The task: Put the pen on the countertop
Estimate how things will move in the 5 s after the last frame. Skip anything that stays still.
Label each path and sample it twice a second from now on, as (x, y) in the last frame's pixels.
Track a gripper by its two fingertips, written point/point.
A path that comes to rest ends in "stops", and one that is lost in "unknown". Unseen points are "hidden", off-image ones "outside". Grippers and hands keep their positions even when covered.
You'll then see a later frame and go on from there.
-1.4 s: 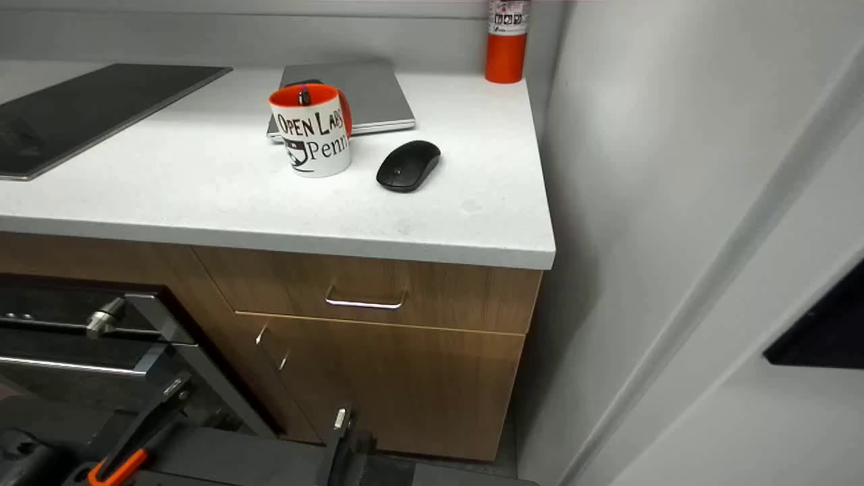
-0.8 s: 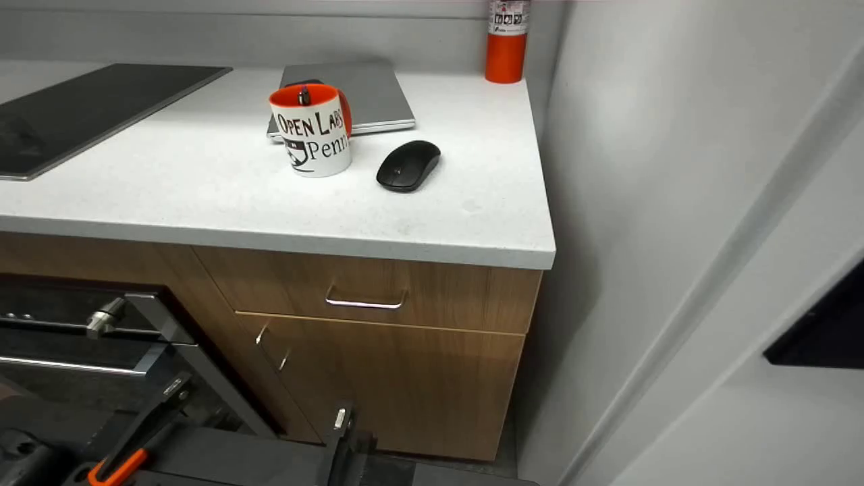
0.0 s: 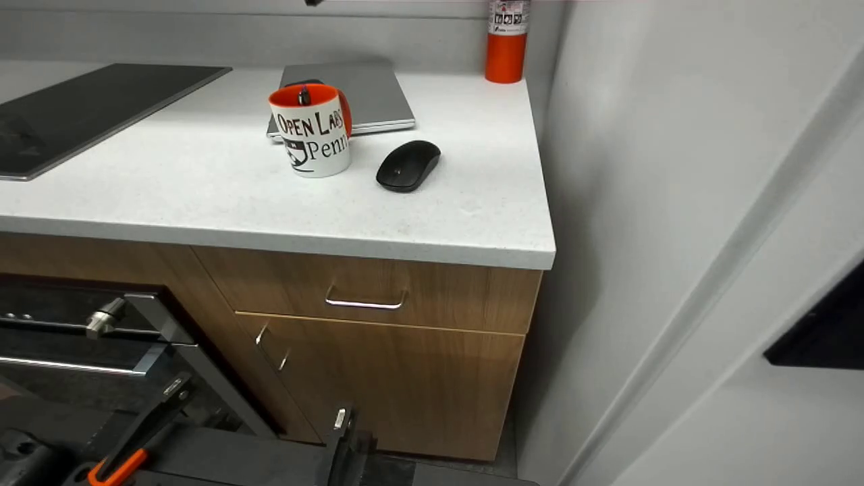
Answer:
black pen: (311, 124) (311, 124) (311, 124) (311, 124) (311, 124) (308, 124) (302, 114) (296, 55) hidden (404, 3) (423, 34)
robot gripper: (224, 0)/(312, 5) outside (245, 35)/(330, 68) (244, 71)/(315, 111) (262, 81)/(310, 111) (278, 92)/(302, 108) (282, 85)/(292, 91) (270, 19)/(283, 26) outside outside outside

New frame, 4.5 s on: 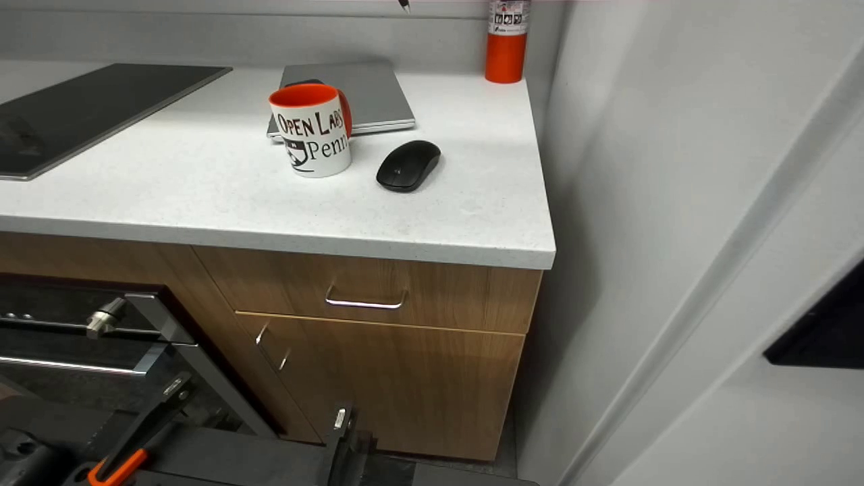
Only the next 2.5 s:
black pen: (402, 1) (421, 32) (441, 63) (449, 94) (436, 116) (425, 124)
robot gripper: outside outside outside (437, 91)/(446, 95) (429, 102)/(450, 112) (425, 94)/(456, 111)

